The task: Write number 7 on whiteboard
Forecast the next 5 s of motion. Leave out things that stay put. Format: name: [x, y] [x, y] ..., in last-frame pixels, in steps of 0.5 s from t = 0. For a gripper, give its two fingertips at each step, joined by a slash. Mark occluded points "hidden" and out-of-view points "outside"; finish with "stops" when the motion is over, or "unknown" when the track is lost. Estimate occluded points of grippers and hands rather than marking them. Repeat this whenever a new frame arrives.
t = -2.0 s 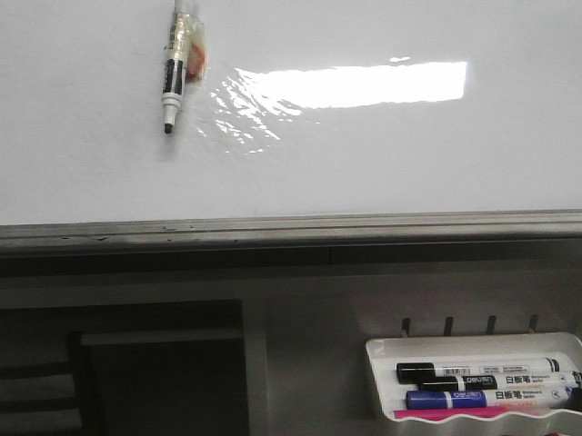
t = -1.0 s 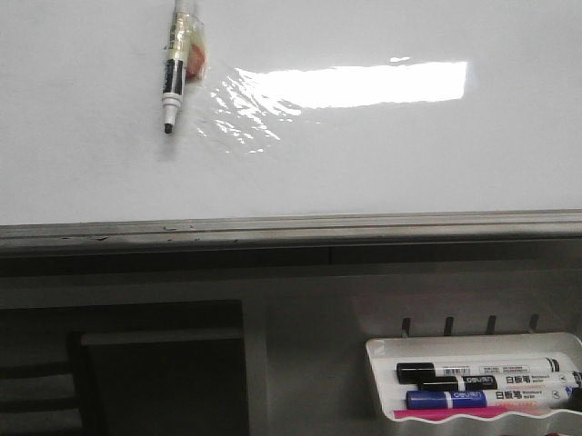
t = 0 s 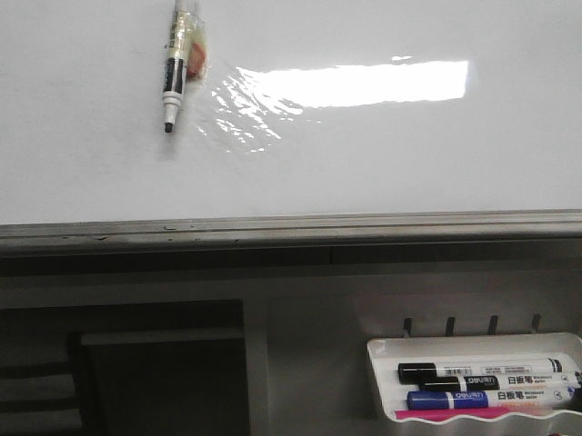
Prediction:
black whiteboard marker with taped red magnet: [178, 58] [178, 58] [178, 58] [178, 58] [178, 58] [178, 57] [178, 56] [220, 46] [318, 80] [364, 88] [366, 65]
left gripper: outside outside outside [15, 44]/[13, 13] [66, 57]/[59, 31] [129, 73]/[117, 54] [192, 89]/[175, 76] [222, 87]/[199, 64] [284, 143]/[259, 112] [315, 164]/[291, 128] [315, 161]/[291, 125]
right gripper: outside outside outside outside outside outside outside outside [487, 62]/[473, 0] [441, 82]/[411, 15] [407, 78]/[382, 38]

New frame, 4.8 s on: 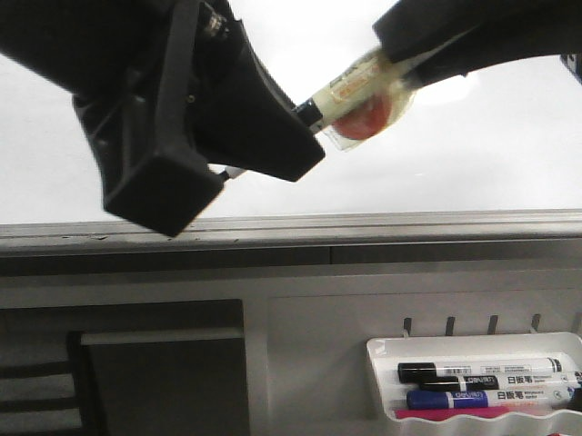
black whiteboard marker with taped red magnet: [362, 85] [372, 34] [366, 2] [356, 10] [384, 22] [395, 68] [374, 126] [392, 92] [399, 79] stops
left gripper: [315, 161]/[291, 125] outside outside outside outside outside outside [298, 124]/[226, 38] [351, 132]/[291, 49] [377, 133]/[336, 81] [372, 135]/[339, 104]
right gripper: [407, 78]/[382, 38] outside outside outside [419, 20]/[400, 7] [430, 65]/[410, 50] [416, 120]/[395, 99] [450, 76]/[421, 51] [462, 61]/[430, 34] [462, 60]/[429, 33] [460, 56]/[427, 28]

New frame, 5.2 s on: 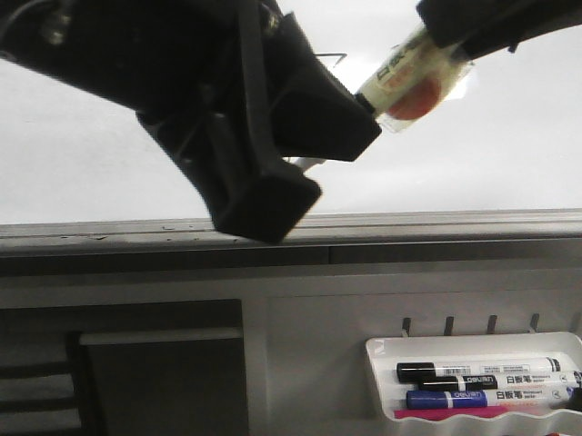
black whiteboard marker with taped red magnet: [398, 79] [185, 5] [178, 38] [172, 65] [170, 63] stops
left gripper: [373, 139]/[340, 107] outside outside [180, 83]/[155, 73] [175, 37]/[118, 37] [171, 0]/[89, 9] outside outside outside outside outside

